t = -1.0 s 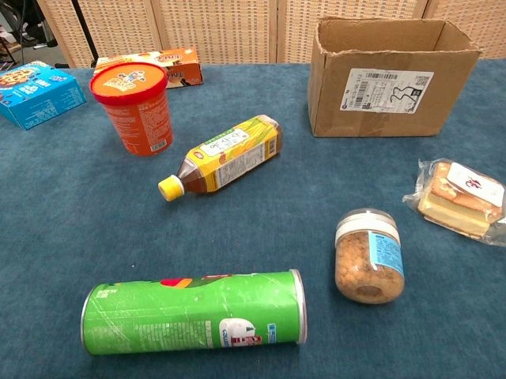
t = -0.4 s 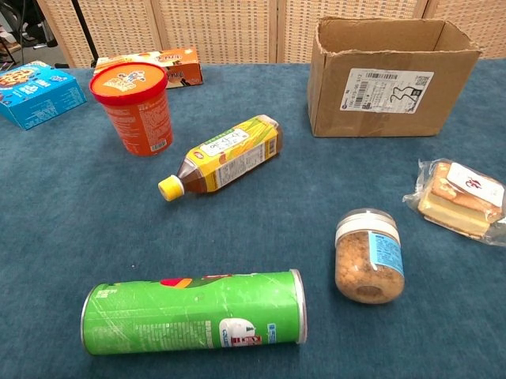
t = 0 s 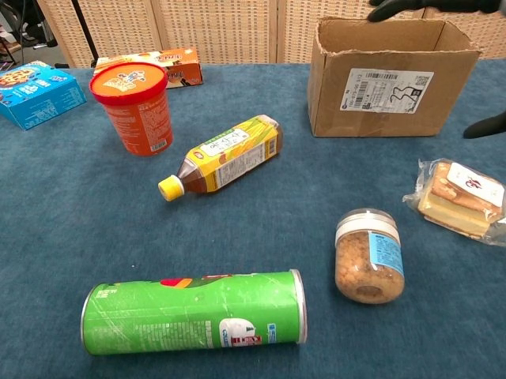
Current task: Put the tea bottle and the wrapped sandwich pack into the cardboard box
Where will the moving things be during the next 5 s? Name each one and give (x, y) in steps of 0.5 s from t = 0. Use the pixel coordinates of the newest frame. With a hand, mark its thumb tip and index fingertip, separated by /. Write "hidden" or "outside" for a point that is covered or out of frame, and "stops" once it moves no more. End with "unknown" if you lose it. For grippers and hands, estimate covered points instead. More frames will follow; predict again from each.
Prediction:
yellow tea bottle: (225, 156) (225, 156) (225, 156) (226, 157) (227, 158) hidden hidden (383, 6) (373, 25) (356, 56) (354, 60)
five-fingered robot hand: (464, 134)/(368, 19) (328, 156)/(239, 90) (287, 166)/(211, 119) (271, 175)/(207, 139) (252, 163)/(211, 138) outside outside (397, 15)/(363, 1) (395, 29)/(362, 3) (411, 29)/(364, 0) (437, 25)/(390, 8)

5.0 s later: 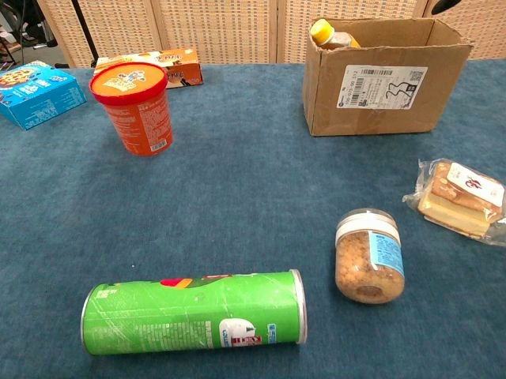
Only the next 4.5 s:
wrapped sandwich pack: (461, 200) (461, 200) (461, 200) (466, 205) (461, 202) hidden (413, 0) (410, 12) hidden hidden
five-fingered robot hand: (432, 13)/(387, 0) (504, 205)/(432, 128) (504, 221)/(414, 169) (504, 221)/(421, 187) (500, 213)/(414, 185) outside outside (413, 17)/(380, 0) (415, 2)/(368, 0) outside

